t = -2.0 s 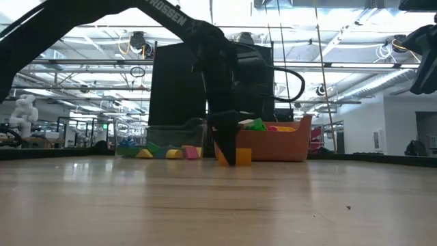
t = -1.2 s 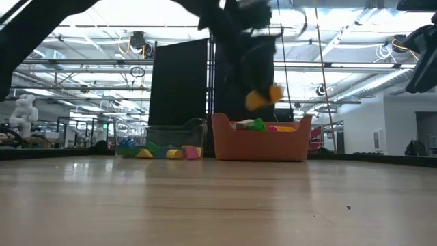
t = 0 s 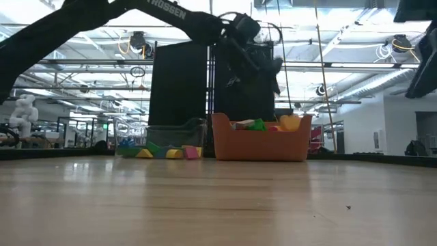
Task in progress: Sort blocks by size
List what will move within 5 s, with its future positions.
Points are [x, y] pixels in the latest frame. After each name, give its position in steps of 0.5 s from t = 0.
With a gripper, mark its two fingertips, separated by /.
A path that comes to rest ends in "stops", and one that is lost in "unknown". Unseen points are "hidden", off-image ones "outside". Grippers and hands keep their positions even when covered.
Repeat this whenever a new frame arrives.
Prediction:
yellow cylinder block: hidden hidden hidden hidden hidden hidden [435, 162] [436, 163] [388, 161] [368, 161] [370, 162]
robot's left gripper: [261, 93]/[279, 88] [242, 24]/[258, 11] [222, 5]/outside [218, 11]/[230, 3] [217, 13]/[228, 5] [209, 21]/[221, 16] [205, 26]/[216, 21] [205, 26]/[216, 21] [204, 27]/[215, 22] [202, 29]/[213, 25] [198, 35]/[209, 27]
robot's right gripper: [410, 95]/[404, 96] outside outside outside outside [414, 151]/[414, 151] outside outside [376, 158]/[376, 158] [361, 112]/[361, 112] [392, 140]/[392, 140]

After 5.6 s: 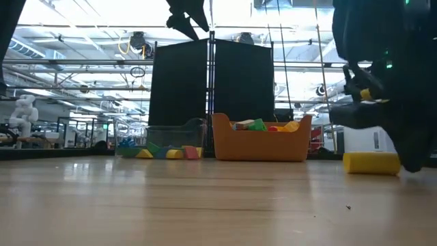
yellow cylinder block: [371, 163] [344, 162] [311, 159] [291, 158] [279, 157] [269, 156] [264, 156] [264, 156] [276, 157] [285, 148] [278, 110]
robot's left gripper: [198, 35]/[208, 26] [198, 38]/[207, 29] [201, 36]/[213, 25] [201, 45]/[213, 35] [245, 87]/[257, 76] [262, 119]/[271, 122] [266, 125]/[279, 129] [256, 144]/[267, 155] [266, 160]/[276, 164] [280, 151]/[286, 152] [273, 100]/[279, 98]
robot's right gripper: [411, 167]/[411, 167] [356, 172]/[356, 172] [286, 163]/[286, 163] [366, 111]/[366, 111] [373, 71]/[373, 71] [374, 55]/[374, 55] [378, 51]/[378, 51] [379, 50]/[379, 50] [382, 47]/[382, 47] stops

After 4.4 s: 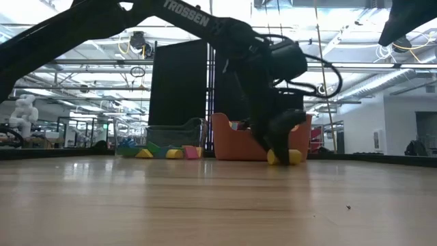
yellow cylinder block: [285, 157] [285, 109] [250, 112] [232, 117] hidden hidden hidden hidden hidden hidden hidden
robot's left gripper: [277, 154]/[284, 155] [281, 110]/[288, 109] [244, 96]/[250, 95] [228, 114]/[238, 114] [221, 86]/[235, 83] outside outside outside outside [114, 2]/outside outside
robot's right gripper: [381, 45]/[381, 45] [381, 45]/[381, 45] [381, 45]/[381, 45] [381, 45]/[381, 45] [354, 9]/[354, 9] outside outside outside outside [372, 12]/[372, 13] outside

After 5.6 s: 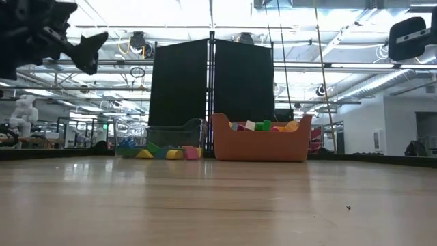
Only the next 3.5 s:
robot's left gripper: [111, 29]/outside [125, 67]/[119, 48] stops

